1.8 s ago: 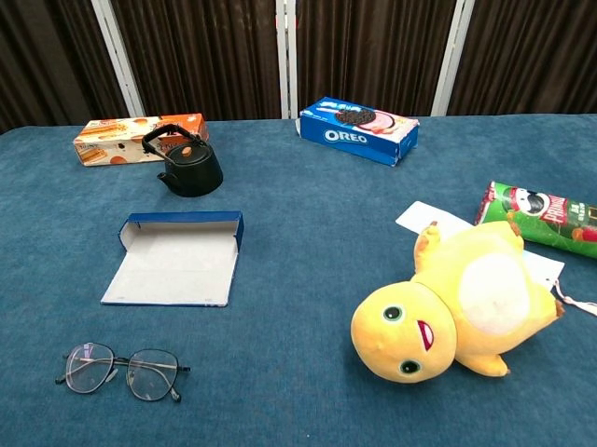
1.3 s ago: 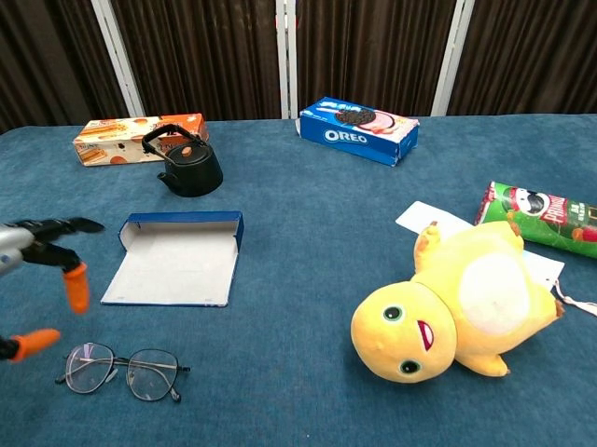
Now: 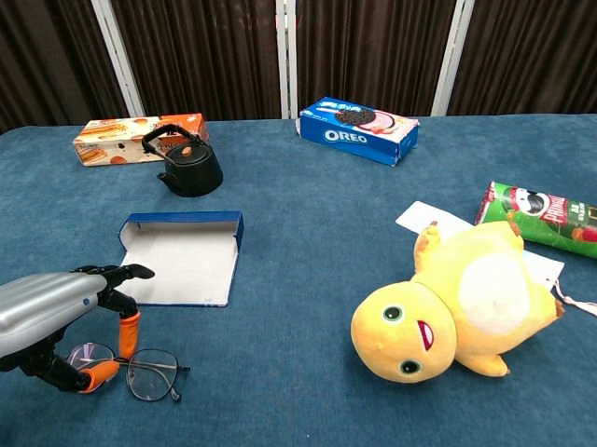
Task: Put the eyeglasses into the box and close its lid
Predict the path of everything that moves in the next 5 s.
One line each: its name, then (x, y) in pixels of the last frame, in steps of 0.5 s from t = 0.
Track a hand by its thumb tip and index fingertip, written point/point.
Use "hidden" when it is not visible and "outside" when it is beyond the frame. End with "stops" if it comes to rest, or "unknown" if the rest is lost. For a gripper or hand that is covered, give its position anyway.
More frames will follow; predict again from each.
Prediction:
thin-framed eyeglasses: (122, 372) (119, 364) (154, 291) (187, 250) (191, 247) (189, 249) (190, 248) (193, 242) (195, 236) stops
robot hand with orange fingertips: (118, 366)/(126, 357) (115, 357)/(116, 352) (147, 284)/(147, 279) (183, 243)/(183, 240) (185, 231)/(195, 221) (184, 245)/(209, 188) (189, 253)/(218, 170) (196, 240)/(220, 162) (197, 232)/(219, 156) (215, 245)/(241, 167) (229, 250)/(255, 170)

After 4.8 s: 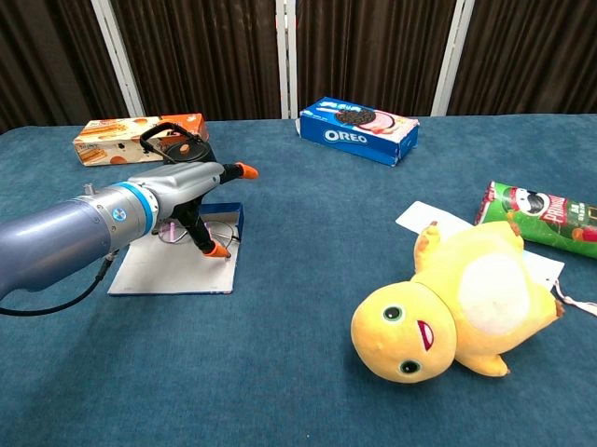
thin-framed eyeglasses: (195, 236) (194, 229) (186, 226) (186, 226) (186, 226) (186, 226) (186, 226) (187, 224) (187, 216) stops
blue glasses box with folding lid: (179, 250) (183, 246) (183, 246) (183, 246) (183, 246) (183, 246) (183, 246) (184, 242) (184, 231) (187, 222) (188, 222)
robot hand with orange fingertips: (229, 255)/(257, 174) (229, 241)/(252, 165) (213, 228)/(234, 155) (210, 242)/(239, 164) (175, 271)/(214, 182) (165, 292)/(205, 203) (178, 293)/(214, 205) (178, 289)/(211, 207) (171, 269)/(206, 205) (171, 251)/(200, 206) (173, 240)/(184, 231)

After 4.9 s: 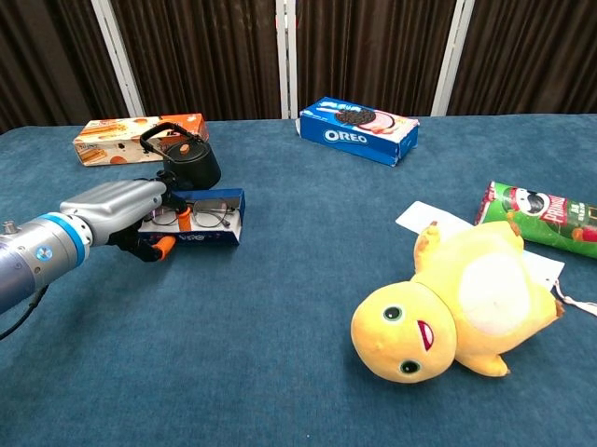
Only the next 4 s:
thin-framed eyeglasses: (188, 213) (190, 230) (174, 251) hidden hidden hidden hidden hidden hidden
blue glasses box with folding lid: (188, 218) (188, 238) (171, 256) (167, 268) (172, 271) stops
robot hand with orange fingertips: (173, 239)/(186, 230) (170, 244)/(179, 234) (143, 249)/(155, 242) (145, 252)/(157, 245) (161, 252)/(173, 243) (164, 257)/(196, 199) (148, 285)/(206, 200) (156, 290)/(197, 243) (159, 290)/(190, 253)

